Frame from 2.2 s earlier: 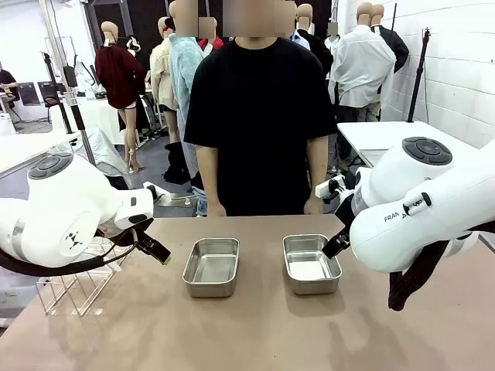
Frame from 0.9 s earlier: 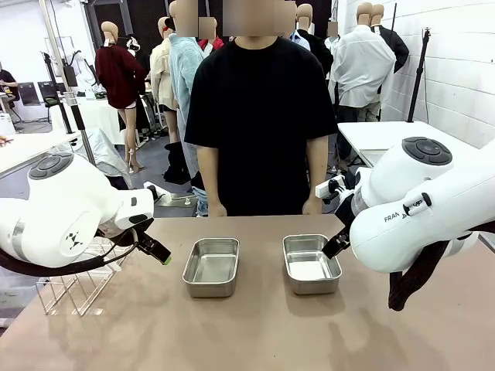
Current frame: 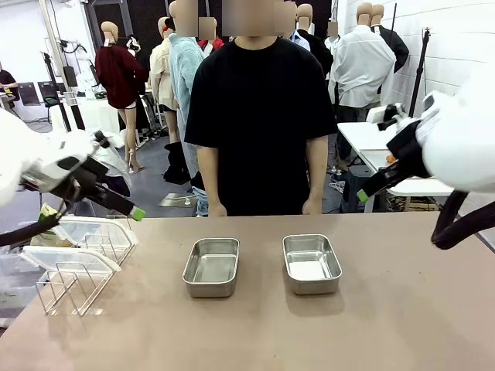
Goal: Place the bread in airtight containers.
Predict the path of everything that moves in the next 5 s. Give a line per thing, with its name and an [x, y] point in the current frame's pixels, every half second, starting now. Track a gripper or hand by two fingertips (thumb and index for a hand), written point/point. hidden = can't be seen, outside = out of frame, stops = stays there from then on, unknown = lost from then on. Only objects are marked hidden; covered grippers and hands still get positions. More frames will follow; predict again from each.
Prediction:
perforated metal tray: [397, 161] [397, 161] [397, 161] [397, 161] [397, 159] [363, 166] [304, 178] [246, 191] [246, 187] [252, 185] [256, 184]
golden croissant: [395, 158] [395, 158] [395, 158] [395, 158] [396, 155] [364, 162] [312, 175] [259, 187] [258, 183] [263, 180] [268, 180]
golden croissant: hidden [401, 162] [401, 162] [401, 162] [401, 160] [362, 165] [296, 176] [230, 186] [228, 183] [235, 180] [239, 180]
metal tongs: hidden hidden hidden hidden hidden hidden hidden [203, 182] [202, 178] [209, 176] [214, 176]
hand on the left: [225, 223]/[220, 231] [225, 223]/[220, 231] [227, 222]/[222, 230] [387, 166]/[388, 173] [399, 165]/[400, 171] [352, 167]/[353, 173] [268, 172]/[266, 179] [184, 178]/[179, 185] [185, 177]/[180, 183] [193, 174]/[189, 181] [198, 173]/[193, 180]
hand on the right: [305, 220]/[311, 229] [305, 220]/[311, 229] [306, 219]/[312, 228] [370, 145]/[381, 143] [374, 146]/[383, 145] [359, 155]/[368, 154] [332, 169]/[341, 170] [306, 182]/[315, 185] [303, 177]/[311, 179] [308, 175]/[316, 177] [310, 176]/[319, 178]

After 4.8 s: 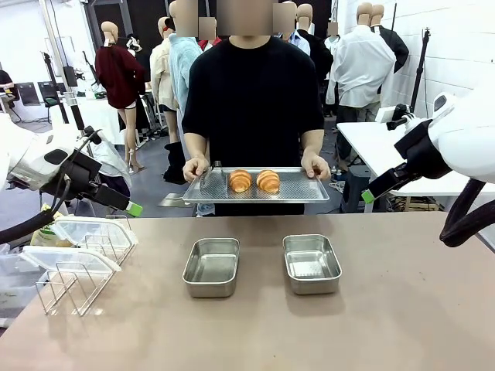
robot's left gripper: [139, 213]/[121, 206] [144, 216]/[126, 209] [190, 250]/[165, 246] [195, 246]/[166, 243] [198, 248]/[169, 246] [200, 250]/[171, 248] [200, 251]/[171, 248] [204, 254]/[175, 250] [203, 257]/[174, 252] [206, 264]/[176, 260] [209, 267]/[179, 265]
robot's right gripper: [394, 187]/[366, 198] [396, 188]/[367, 198] [387, 228]/[353, 232] [375, 230]/[340, 236] [373, 239]/[338, 244] [361, 242]/[327, 246] [363, 242]/[328, 245] [355, 259]/[321, 261] [354, 264]/[321, 266] [356, 264]/[323, 265] [358, 265]/[325, 266]

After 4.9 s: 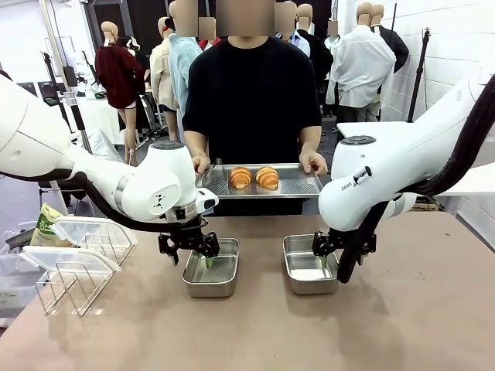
stainless steel container: [211, 267] [211, 267] [210, 267] [210, 268] [209, 269] [196, 243] [183, 216] [180, 212] stops
stainless steel container: [312, 264] [312, 264] [314, 263] [317, 262] [319, 261] [331, 244] [343, 228] [345, 225] stops
hand on the right: [308, 172]/[317, 173] [308, 172]/[317, 173] [308, 171]/[317, 173] [308, 170]/[318, 172] [308, 169]/[318, 172] [308, 169]/[319, 172] [309, 169]/[319, 172] [309, 169]/[319, 172] [309, 169]/[319, 172] [281, 169]/[292, 172] [246, 169]/[257, 172]
robot's left gripper: [209, 267]/[178, 264] [207, 271]/[184, 270] [199, 272]/[190, 271] [194, 272]/[193, 272] [191, 272]/[190, 272] [169, 245]/[168, 245] [158, 215]/[157, 215] stops
robot's right gripper: [358, 265]/[324, 266] [354, 268]/[330, 268] [344, 269]/[338, 269] [342, 269]/[341, 269] [342, 268]/[340, 268] [362, 238]/[360, 237] [371, 231]/[370, 231] stops

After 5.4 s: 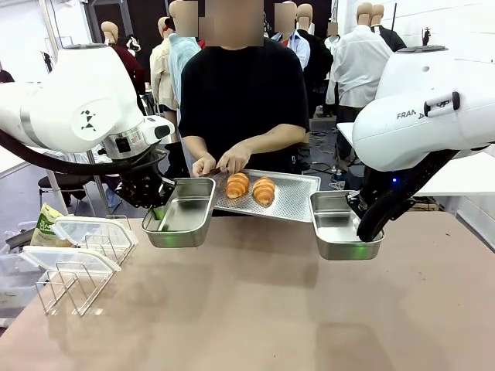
perforated metal tray: [254, 194] [255, 196] [257, 198] [259, 200] [260, 200] [261, 199] [257, 196] [249, 191] [242, 186] [250, 180] [259, 178]
golden croissant: [264, 191] [264, 193] [264, 196] [266, 191] [304, 186] [336, 212] [342, 225] [342, 225] [342, 226] [342, 226] [339, 232]
golden croissant: [237, 185] [237, 187] [238, 188] [239, 189] [241, 189] [242, 189] [238, 187] [231, 184] [223, 181] [233, 175] [242, 173]
metal tongs: [213, 175] [234, 176] [254, 176] [272, 172] [305, 162] [329, 168] [317, 173] [292, 174] [266, 176] [271, 170] [280, 167]
hand on the left: [205, 173]/[200, 178] [206, 174]/[200, 178] [206, 174]/[200, 178] [207, 175]/[200, 179] [208, 175]/[202, 179] [209, 175]/[203, 179] [203, 175]/[197, 179] [193, 175]/[188, 179] [184, 174]/[178, 179] [195, 169]/[188, 174] [204, 167]/[198, 171]
hand on the right: [219, 169]/[230, 172] [237, 167]/[248, 172] [255, 165]/[267, 171] [272, 160]/[283, 167] [298, 150]/[313, 156] [316, 153]/[337, 158] [305, 158]/[326, 163] [283, 161]/[302, 166] [261, 164]/[277, 169] [269, 160]/[283, 166] [278, 159]/[293, 165]

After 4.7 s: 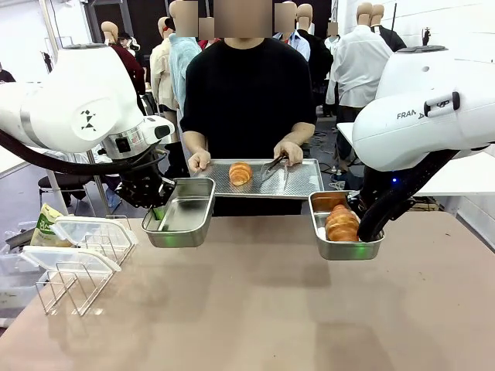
stainless steel container: [345, 225] [337, 236] [332, 261] [332, 261] [330, 266] stops
golden croissant: [342, 226] [336, 237] [332, 264] [332, 263] [329, 267] stops
robot's right gripper: [371, 232]/[370, 232] [363, 242]/[362, 242] [357, 264]/[356, 264] [357, 266]/[356, 266] [354, 268]/[350, 268] [365, 266]/[342, 266] [372, 261]/[337, 260] [373, 264]/[338, 263] [373, 263]/[338, 262] [378, 257]/[342, 257] [402, 213]/[359, 214]

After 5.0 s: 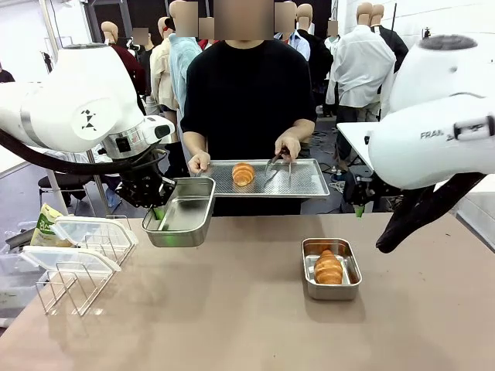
stainless steel container: [180, 213] [180, 213] [180, 213] [180, 213] [180, 213] [180, 213] [180, 213] [180, 213] [180, 213] [183, 217] [188, 225]
perforated metal tray: [259, 179] [257, 182] [261, 194] [261, 201] [258, 207] [251, 209] [249, 206] [242, 190] [244, 184] [250, 181] [255, 175]
golden croissant: [243, 174] [239, 175] [240, 182] [240, 174] [222, 157] [187, 203] [187, 215] [187, 215] [187, 215] [190, 220] [194, 227]
metal tongs: [280, 161] [266, 154] [247, 152] [249, 156] [239, 139] [207, 156] [218, 148] [249, 167] [266, 175] [273, 171] [279, 165]
hand on the left: [204, 169]/[197, 173] [204, 170]/[198, 174] [209, 172]/[203, 175] [211, 173]/[204, 177] [208, 175]/[202, 178] [202, 174]/[195, 178] [197, 175]/[189, 178] [188, 174]/[182, 178] [187, 175]/[181, 179] [193, 171]/[187, 175] [203, 164]/[196, 168]
hand on the right: [277, 153]/[292, 161] [268, 145]/[281, 155] [253, 140]/[265, 151] [253, 144]/[263, 154] [244, 128]/[255, 138] [212, 134]/[227, 143] [224, 127]/[241, 135] [249, 153]/[265, 161] [260, 164]/[276, 170] [264, 161]/[282, 168] [271, 156]/[289, 164]
robot's left gripper: [160, 217]/[159, 217] [160, 217]/[159, 217] [160, 217]/[159, 217] [160, 217]/[159, 217] [160, 217]/[159, 217] [160, 217]/[159, 217] [160, 217]/[159, 217] [160, 217]/[159, 217] [160, 217]/[159, 217] [160, 217]/[159, 217] [167, 228]/[166, 228]

